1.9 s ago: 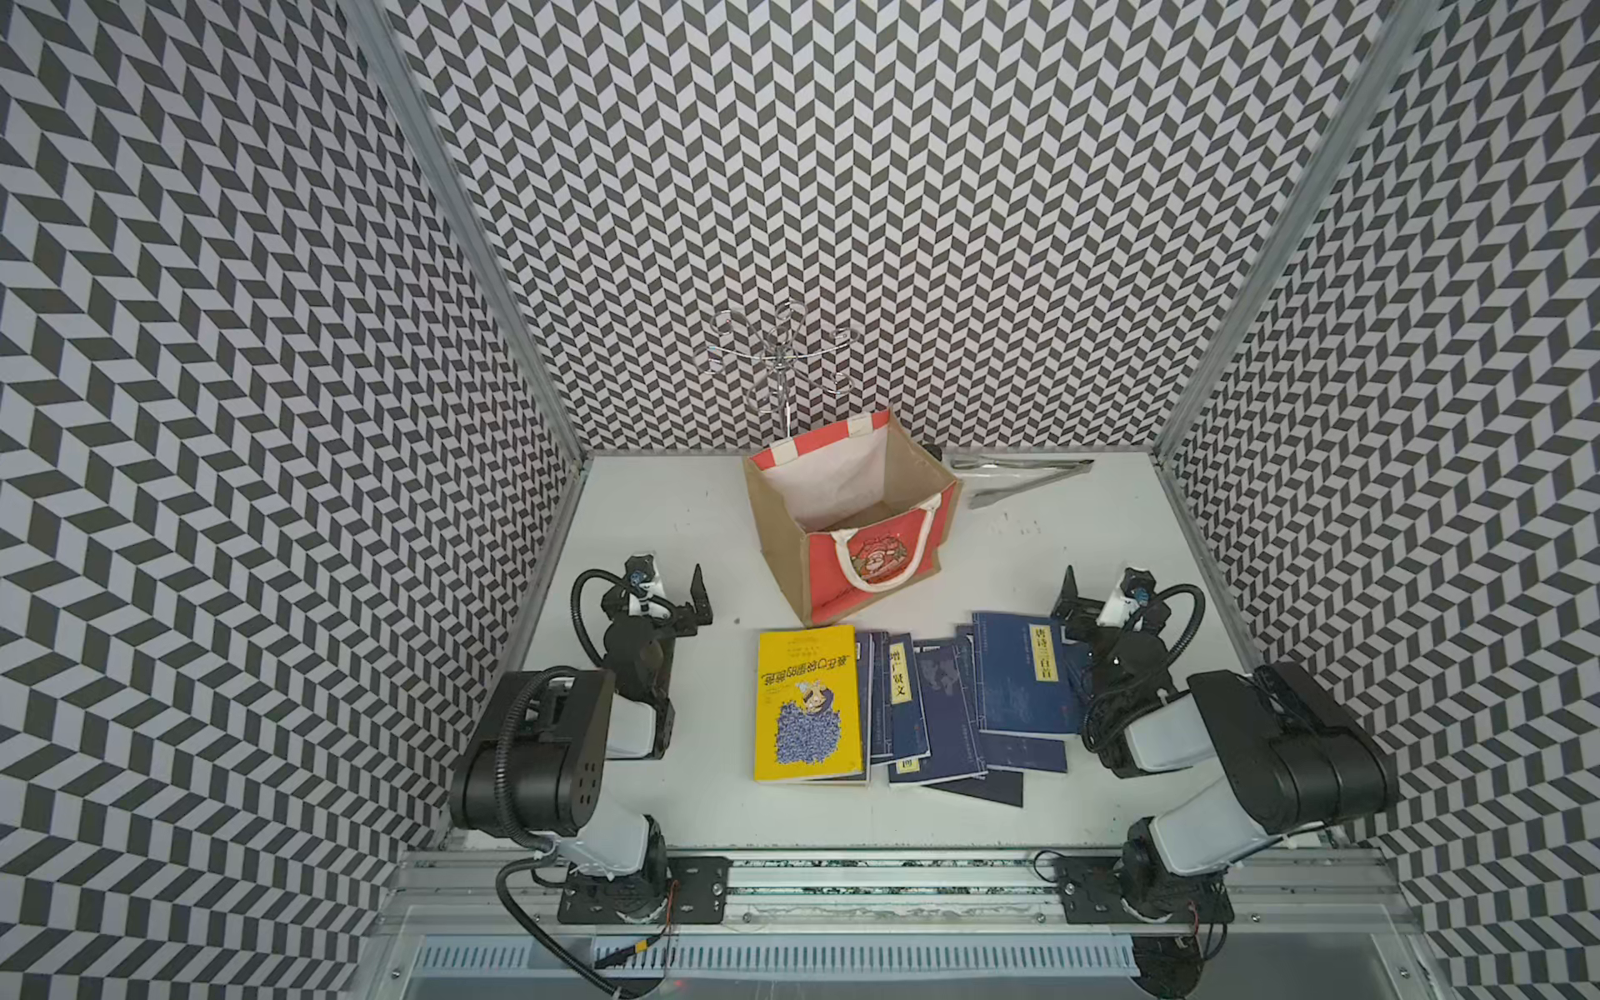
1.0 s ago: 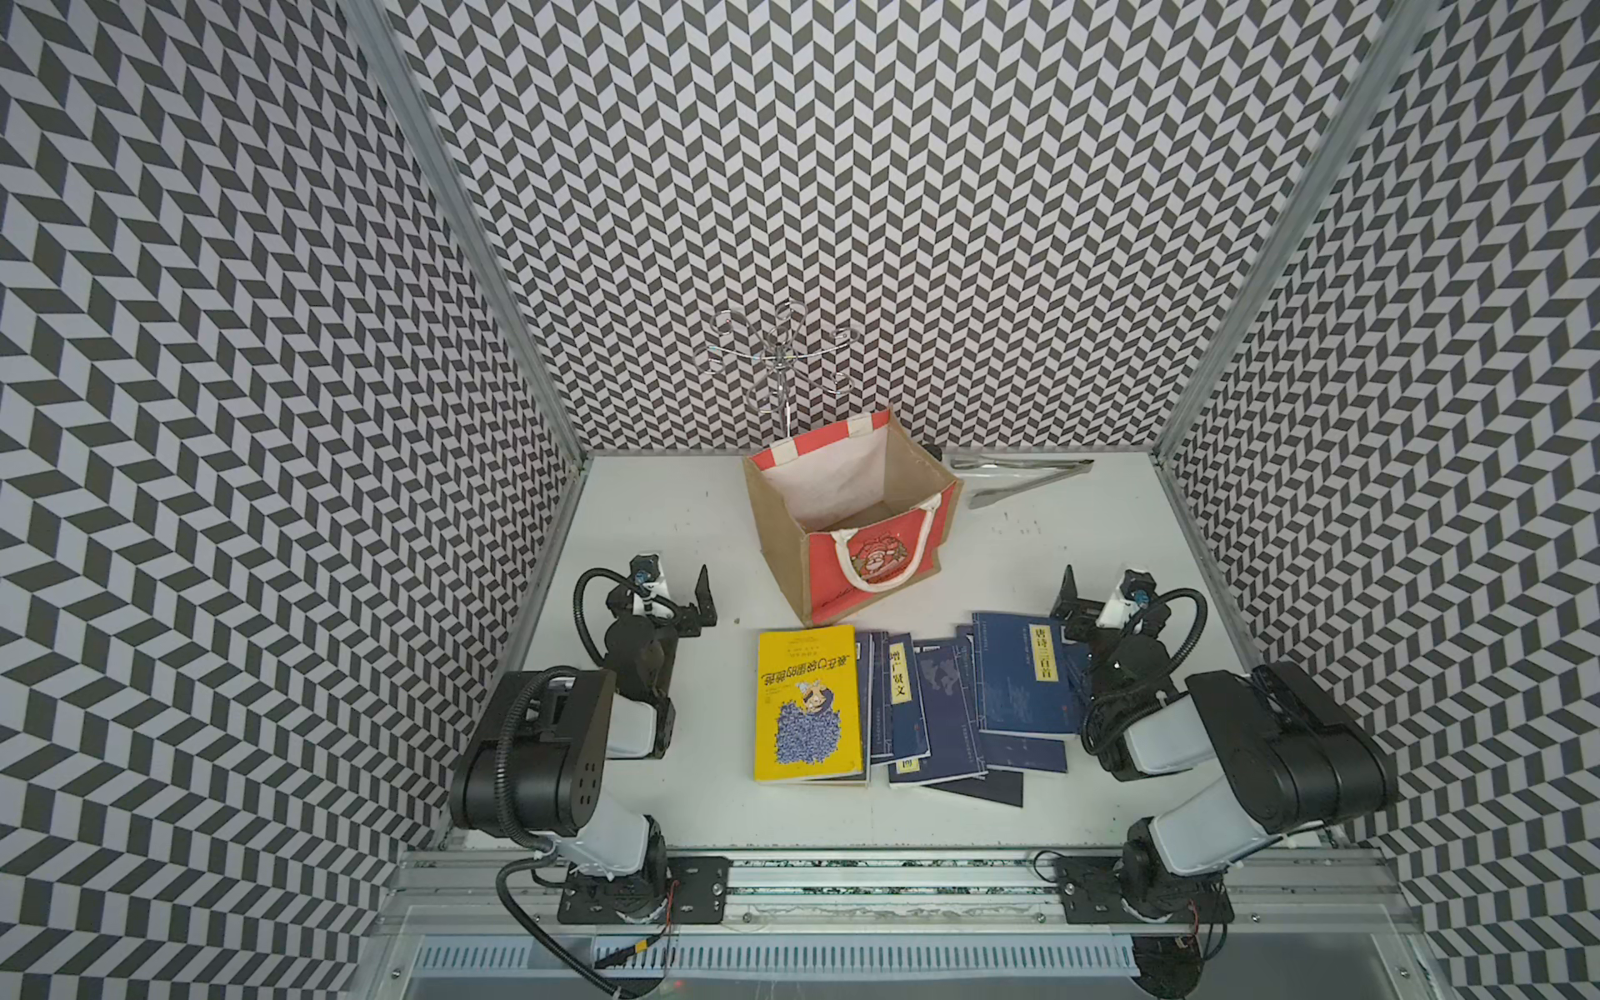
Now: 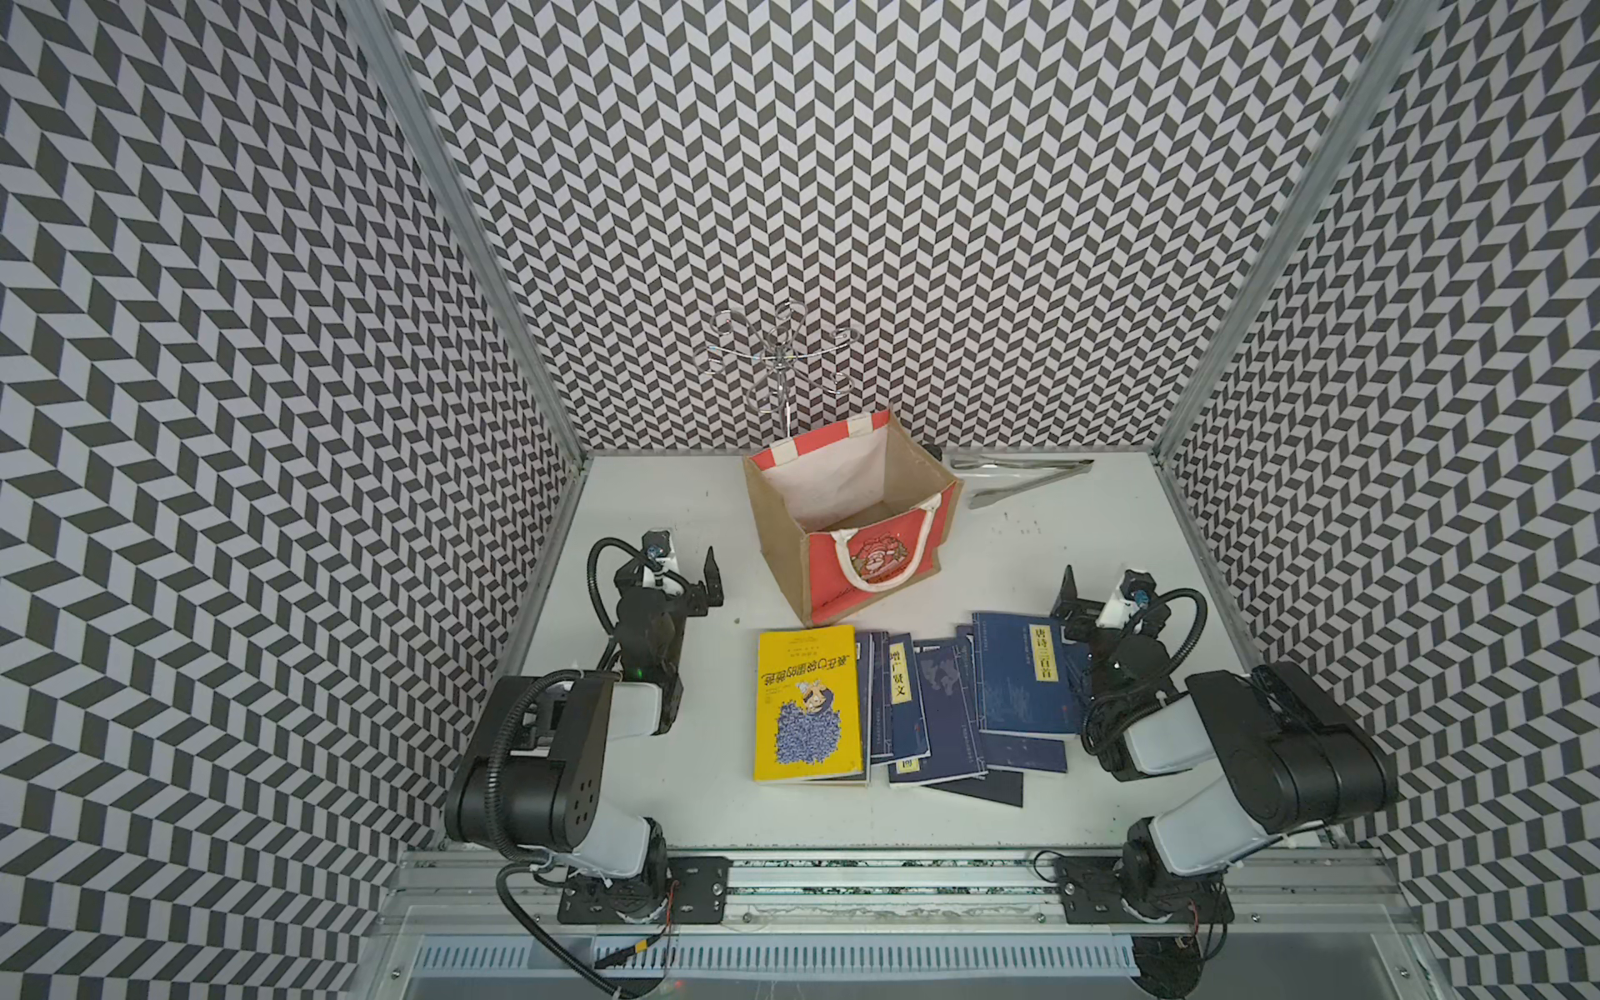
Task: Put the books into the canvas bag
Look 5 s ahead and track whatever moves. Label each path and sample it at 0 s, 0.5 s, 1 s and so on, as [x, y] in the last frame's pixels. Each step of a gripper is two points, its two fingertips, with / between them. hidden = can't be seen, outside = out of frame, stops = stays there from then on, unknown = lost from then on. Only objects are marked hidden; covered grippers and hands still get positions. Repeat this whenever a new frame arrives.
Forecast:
yellow book: [808, 702] [808, 702] [808, 702] [808, 702] [808, 702] [808, 702] [820, 704] [838, 707] [848, 707] stops
robot's left gripper: [648, 551]/[710, 550] [631, 521]/[689, 494] [651, 552]/[711, 519] [697, 643]/[756, 619] [718, 662]/[773, 639] [742, 669]/[793, 652] [772, 697]/[821, 685] [799, 698]/[850, 691] [807, 695]/[856, 691] stops
robot's right gripper: [1069, 567]/[1138, 579] [1068, 567]/[1137, 579] [1066, 568]/[1134, 578] [1047, 543]/[1115, 547] [960, 585]/[1025, 580] [896, 686]/[943, 661] [895, 687]/[941, 662] [889, 721]/[922, 691] [879, 717]/[905, 695] [881, 682]/[899, 671] [878, 668]/[882, 666]

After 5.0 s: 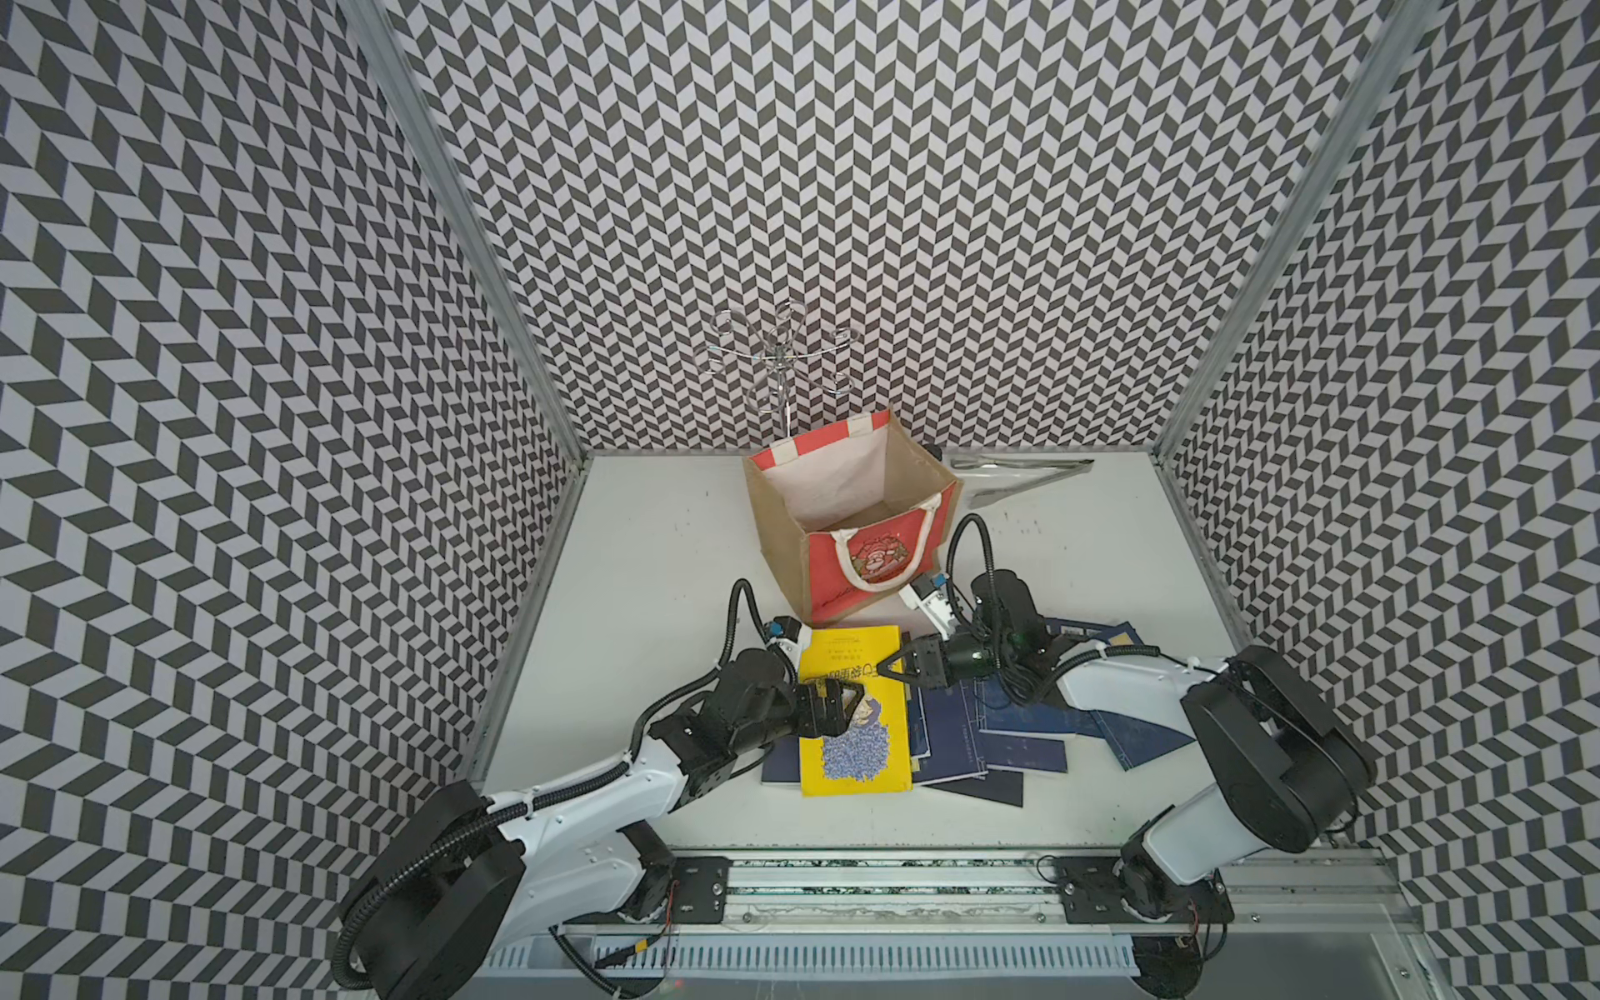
yellow book: [855, 707] [907, 656] [954, 582] [990, 535] [985, 532] [972, 527] [887, 513] [873, 536] [910, 577] [925, 546] [913, 531]
robot's left gripper: [813, 688]/[863, 692] [814, 651]/[858, 671] [850, 637]/[885, 660] [901, 572]/[924, 592] [918, 572]/[933, 583] [919, 566]/[921, 567] [805, 507]/[809, 508] [820, 559]/[823, 563] [848, 589]/[851, 595] [795, 526]/[831, 581] [809, 517]/[825, 547]
robot's right gripper: [878, 668]/[882, 666] [934, 631]/[937, 628] [1032, 557]/[1034, 555] [1047, 544]/[1045, 542] [1048, 544]/[1045, 541] [1032, 543]/[1029, 540] [1003, 538]/[997, 506] [953, 576]/[956, 535] [945, 587]/[944, 579] [963, 570]/[959, 564] [942, 558]/[939, 554]

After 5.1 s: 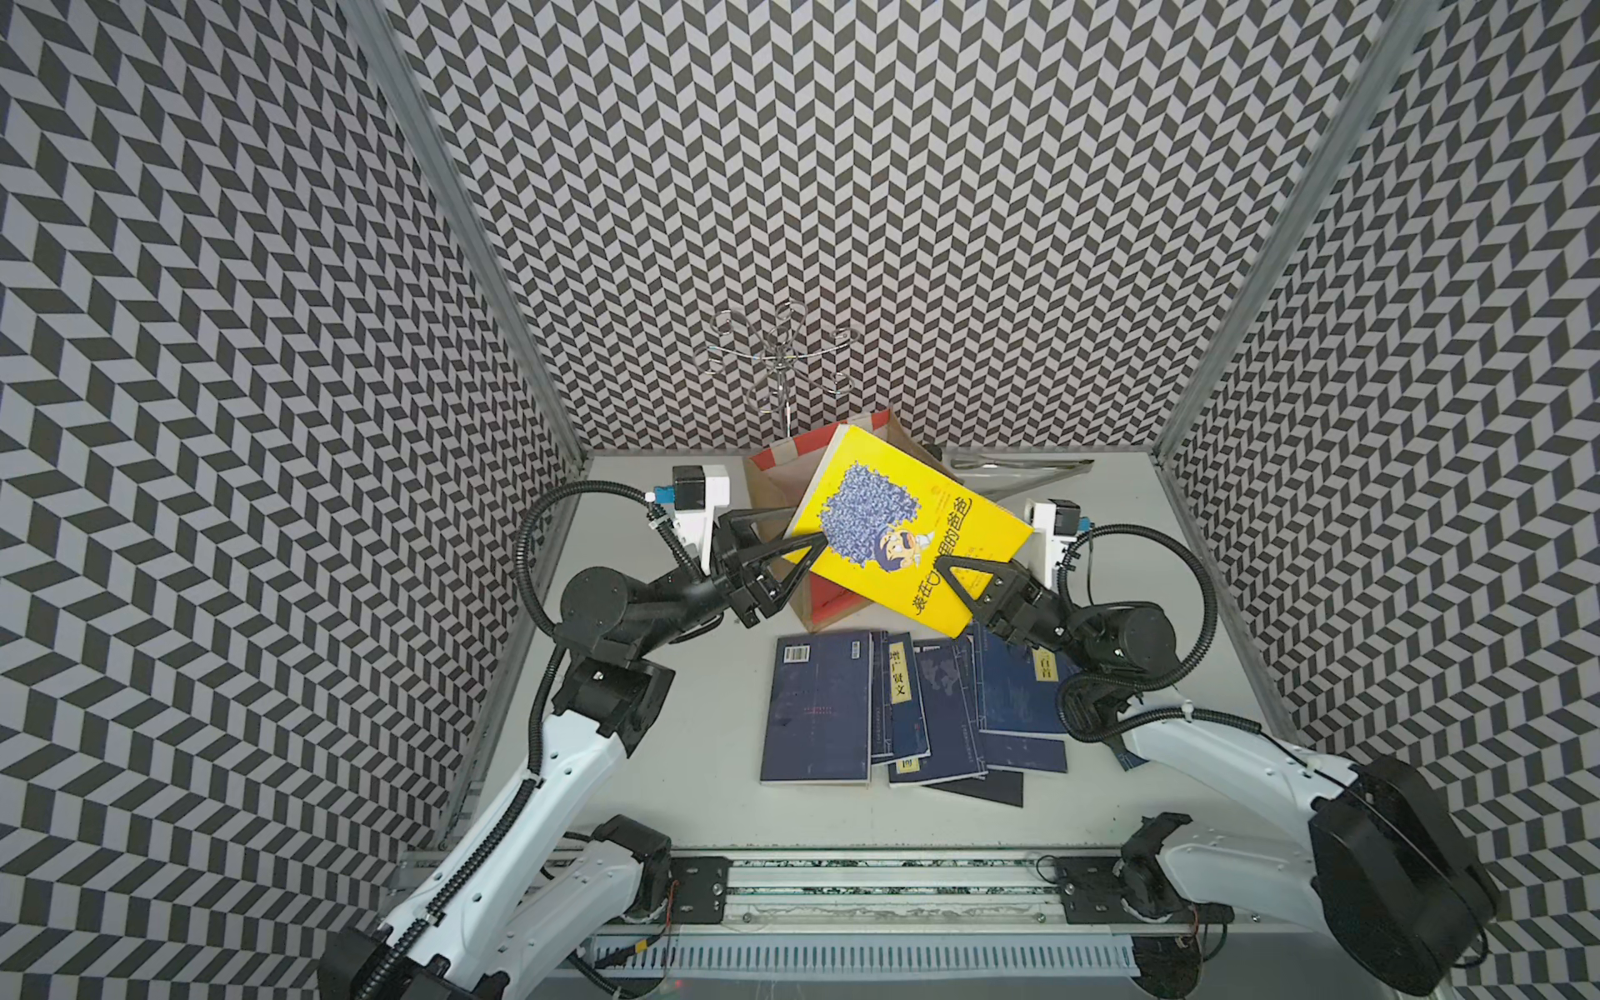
yellow book: [910, 530] [903, 525] [880, 505] [833, 470] [787, 435] [792, 441] [791, 459] [800, 491] hidden hidden hidden
red and tan canvas bag: [850, 515] [850, 515] [850, 515] [850, 515] [850, 515] [850, 515] [854, 525] [847, 529] [841, 530] [824, 536] [823, 532]
robot's left gripper: [811, 510]/[824, 535] [829, 498]/[840, 510] [813, 487]/[818, 490] [745, 406]/[752, 406] [743, 418]/[749, 418] [767, 432]/[774, 432] [764, 447]/[771, 447] [793, 448]/[800, 448] [774, 467]/[780, 468] [767, 512]/[773, 512] [746, 506]/[752, 506]
robot's right gripper: [940, 556]/[937, 552] [931, 554]/[930, 548] [919, 518]/[931, 494] [882, 435]/[929, 420] [901, 444]/[939, 430] [924, 456]/[937, 450] [931, 478]/[935, 478] [919, 511]/[923, 511] stops

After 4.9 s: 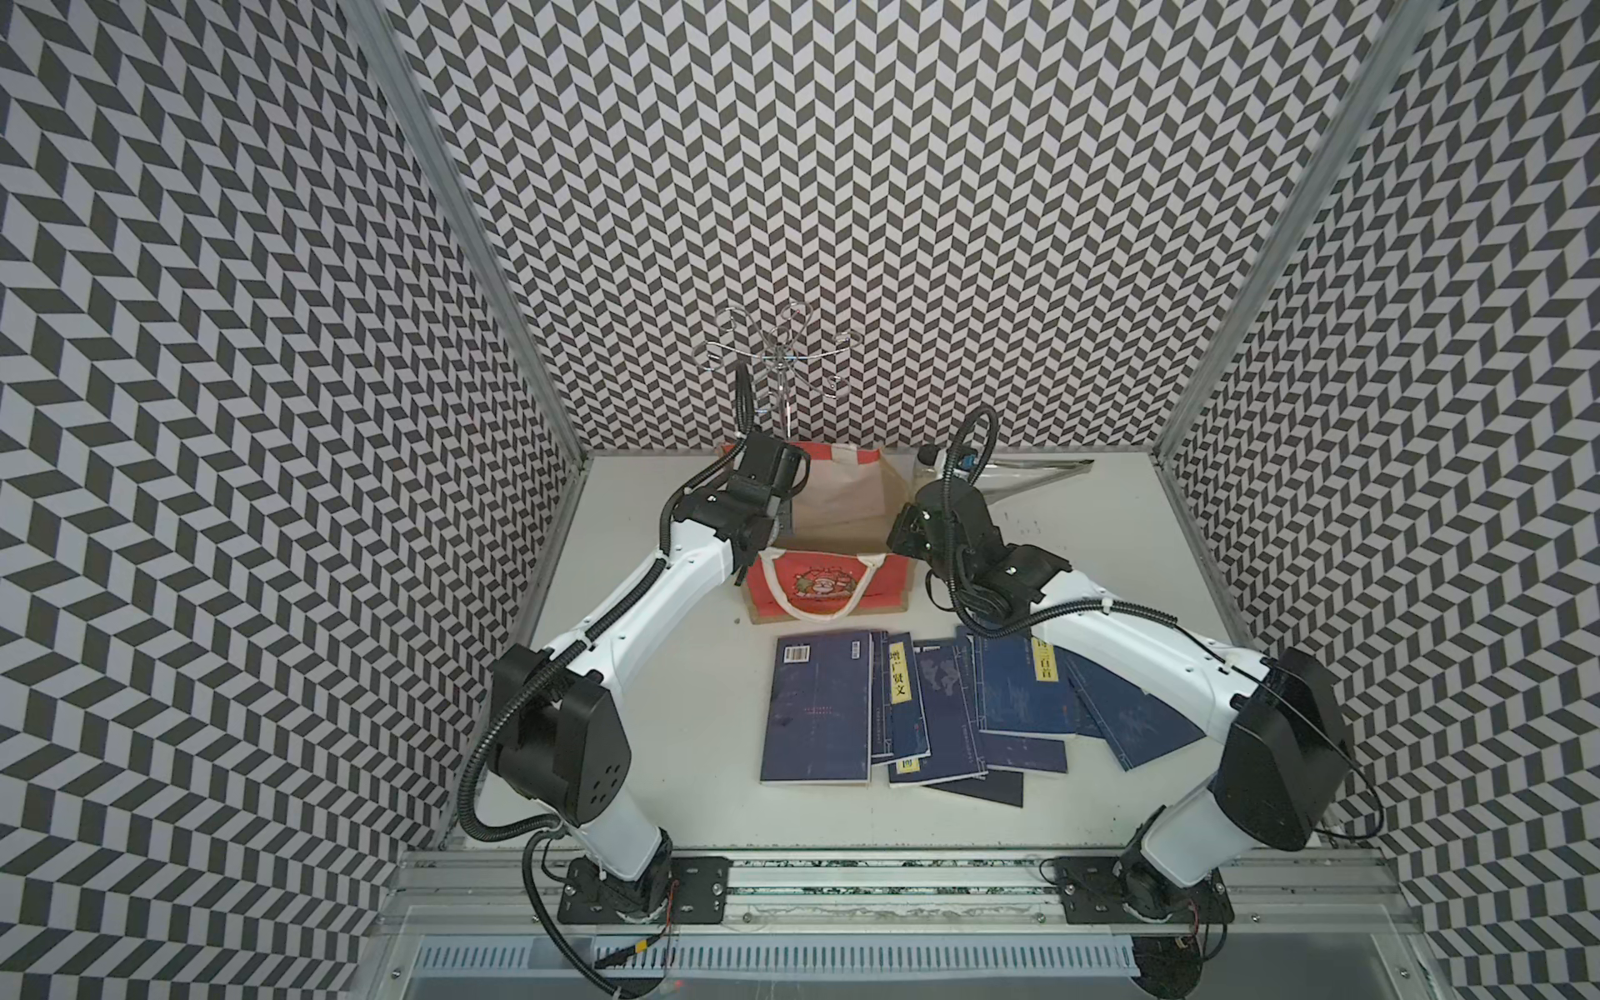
dark blue book with barcode: [817, 705] [817, 705] [817, 705] [817, 705] [817, 705] [817, 705] [827, 703] [839, 701] [847, 697] [854, 693] [860, 707]
robot's left gripper: [748, 505]/[754, 505] [734, 495]/[765, 493] [717, 462]/[773, 461] [736, 570]/[795, 568] [769, 669]/[820, 663] [765, 705]/[814, 695] [779, 710]/[827, 702] [792, 708]/[838, 703] [801, 703]/[845, 699] [806, 700]/[850, 702] [796, 652]/[845, 657]
robot's right gripper: [911, 504]/[914, 505] [910, 506]/[913, 507] [901, 499]/[919, 504] [878, 490]/[939, 494] [894, 658]/[945, 630] [872, 712]/[917, 681] [867, 716]/[913, 688] [872, 704]/[907, 689] [870, 691]/[893, 683] [885, 674]/[890, 672] [888, 684]/[892, 680]

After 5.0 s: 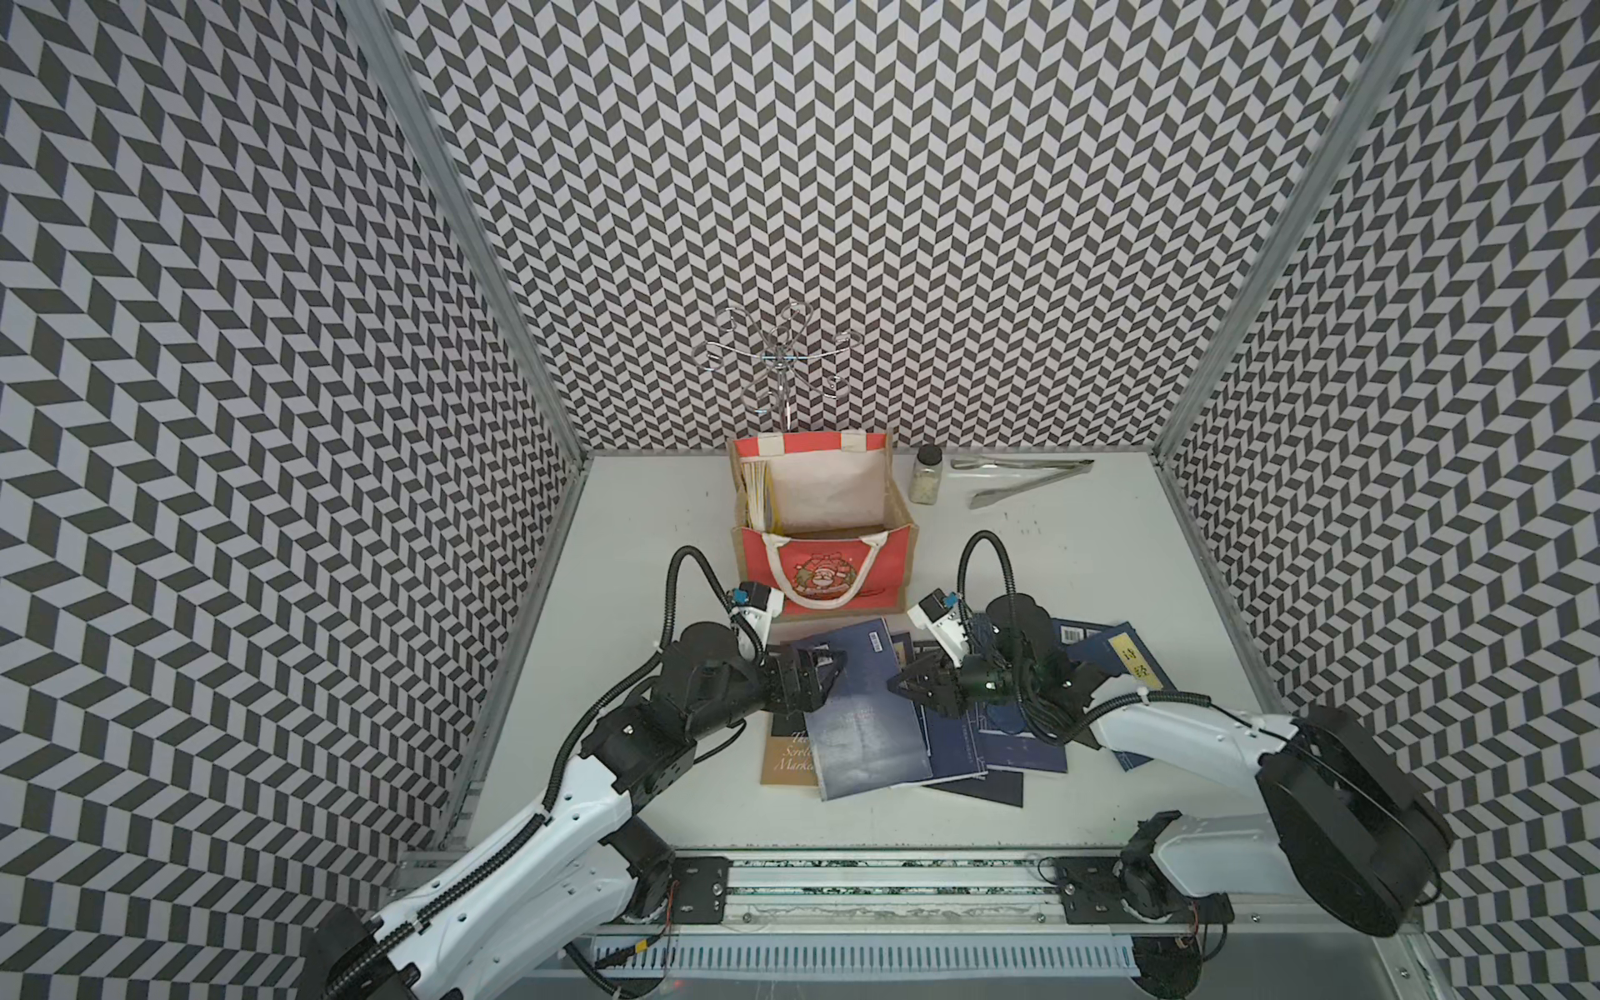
dark blue book with barcode: [860, 707] [855, 730] [870, 692] [867, 676] [865, 660] [825, 507] [792, 435] [783, 455] [781, 476] [788, 495] [790, 507]
robot's left gripper: [796, 652]/[845, 657] [810, 614]/[862, 647] [820, 627]/[861, 675] [827, 617]/[848, 638] [841, 623]/[845, 628] [785, 482]/[790, 485] [747, 417]/[752, 416] [732, 436]/[737, 435] [763, 464]/[768, 464] [781, 469]/[786, 468] [774, 487]/[780, 487]
robot's right gripper: [888, 684]/[892, 680] [888, 702]/[888, 694] [910, 672]/[907, 664] [908, 657]/[905, 648] [907, 646]/[899, 613] [933, 577]/[949, 525] [933, 571]/[955, 527] [928, 572]/[950, 530] [924, 578]/[943, 537] stops

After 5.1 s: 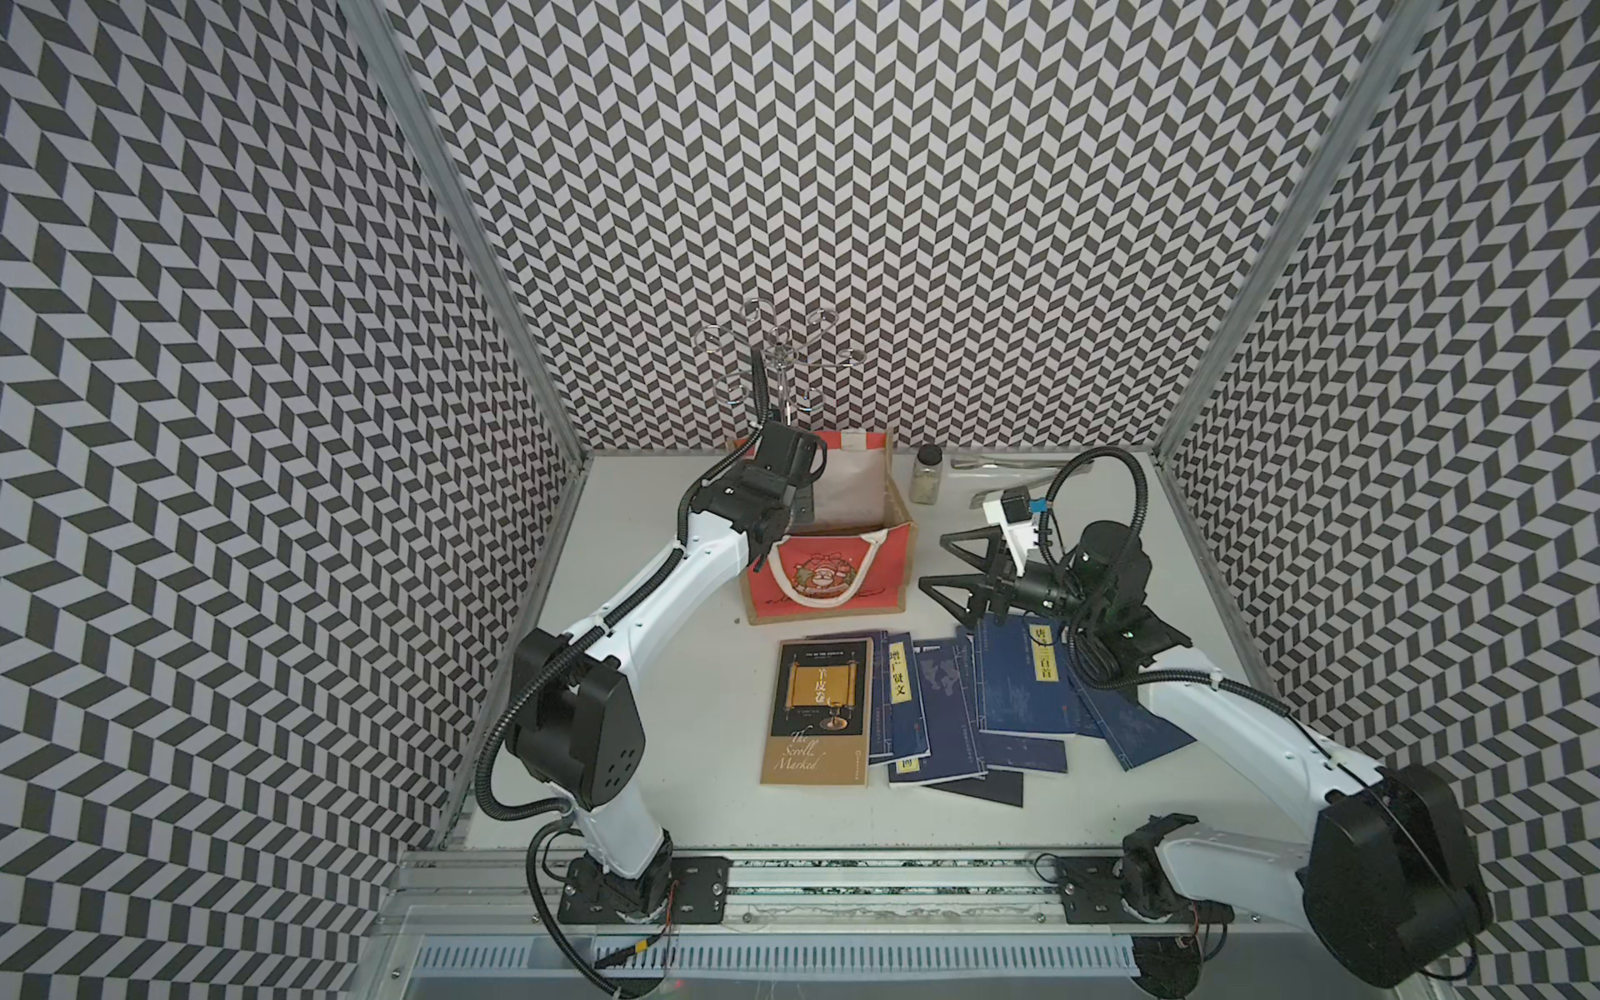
robot's left gripper: [774, 486]/[780, 486] [772, 491]/[783, 491] [766, 486]/[788, 485] [751, 466]/[792, 463] [723, 553]/[787, 550] [746, 684]/[796, 671] [760, 699]/[805, 683] [770, 718]/[810, 702] [777, 724]/[809, 709] [787, 711]/[817, 700] [773, 702]/[807, 691]
robot's right gripper: [921, 580]/[941, 540] [921, 580]/[941, 540] [921, 580]/[940, 540] [920, 581]/[940, 541] [879, 646]/[900, 603] [845, 719]/[872, 686] [832, 712]/[868, 686] [823, 698]/[868, 675] [822, 696]/[863, 673] [819, 705]/[855, 680] [818, 709]/[854, 682]

